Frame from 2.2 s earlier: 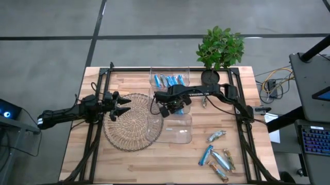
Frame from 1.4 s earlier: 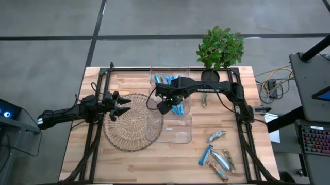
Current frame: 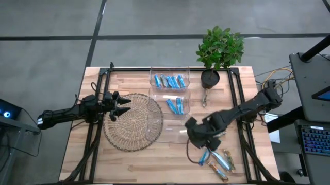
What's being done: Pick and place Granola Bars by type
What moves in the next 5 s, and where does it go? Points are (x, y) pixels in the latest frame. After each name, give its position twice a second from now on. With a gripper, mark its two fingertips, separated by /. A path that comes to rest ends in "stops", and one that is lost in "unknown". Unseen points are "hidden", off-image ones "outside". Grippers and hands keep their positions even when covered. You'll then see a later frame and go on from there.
blue granola bar: (206, 155) (206, 155) (206, 155) (206, 155) (206, 156) (206, 156) (207, 157) (206, 159) (199, 154) (175, 132) (158, 107)
right gripper: (197, 136)/(203, 140) (202, 146)/(209, 151) (204, 150)/(211, 155) (203, 152)/(211, 157) (204, 154)/(209, 157) (205, 154)/(208, 156) (206, 155)/(209, 157) (206, 156)/(209, 159) (200, 151)/(202, 154) (178, 131)/(177, 134) (161, 106)/(160, 109)

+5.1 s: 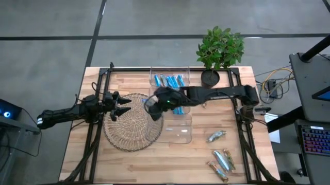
blue granola bar: (155, 102) hidden (161, 99) (164, 104) (166, 105) stops
right gripper: (157, 101)/(156, 104) (161, 96)/(158, 98) (163, 99)/(160, 99) (166, 103)/(162, 103) (168, 104)/(164, 105) (169, 103)/(163, 104) (171, 100)/(164, 101) (180, 99)/(173, 99) (198, 100)/(190, 98) (207, 102)/(200, 100) (209, 102)/(202, 100)

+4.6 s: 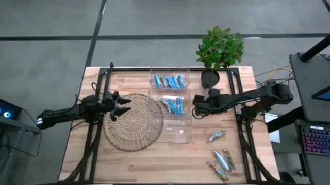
gold and silver granola bar: (205, 99) (205, 99) (205, 99) (205, 99) hidden hidden (210, 90) hidden hidden hidden hidden
right gripper: (208, 102)/(201, 100) (209, 102)/(202, 100) (208, 101)/(202, 100) (207, 101)/(203, 100) (209, 100)/(205, 100) (210, 99)/(207, 98) (212, 97)/(208, 97) (199, 102)/(195, 102) (186, 117)/(183, 116) (181, 131)/(178, 130) (183, 132)/(179, 132)

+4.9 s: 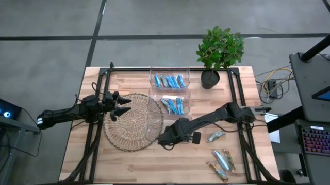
right gripper: (183, 132)/(179, 132) (185, 132)/(181, 132) (186, 132)/(179, 131) (188, 129)/(181, 128) (195, 128)/(188, 127) (218, 129)/(213, 124) (223, 133)/(219, 127) (220, 138)/(216, 131) (218, 139)/(215, 133) (218, 138)/(216, 135) (220, 136)/(217, 133)

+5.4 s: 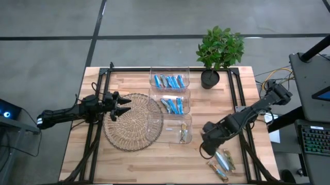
silver and blue granola bar: hidden (189, 132) (185, 132) (180, 132) (177, 132) stops
right gripper: (216, 136)/(213, 134) (192, 133)/(189, 135) (188, 133)/(184, 134) (183, 132)/(179, 133) (179, 131)/(175, 131) (180, 129)/(174, 129) (180, 127)/(174, 127) (194, 138)/(188, 138) (220, 160)/(214, 164) (225, 168)/(219, 172) (223, 169)/(218, 173)

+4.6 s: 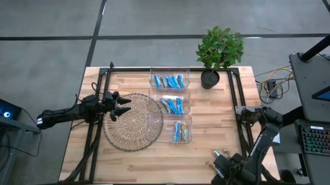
brown granola bar with blue label: (218, 172) (218, 172) (218, 172) (218, 172) hidden hidden hidden (203, 122) (173, 124) (169, 128) (169, 131)
right gripper: (225, 169)/(219, 173) (223, 169)/(218, 173) (221, 170)/(217, 173) (220, 170)/(217, 173) (224, 168)/(221, 171) (230, 157)/(227, 159) (223, 139)/(219, 141) (205, 121)/(201, 122) (175, 123)/(171, 124) (170, 127)/(167, 128) (171, 131)/(167, 131)

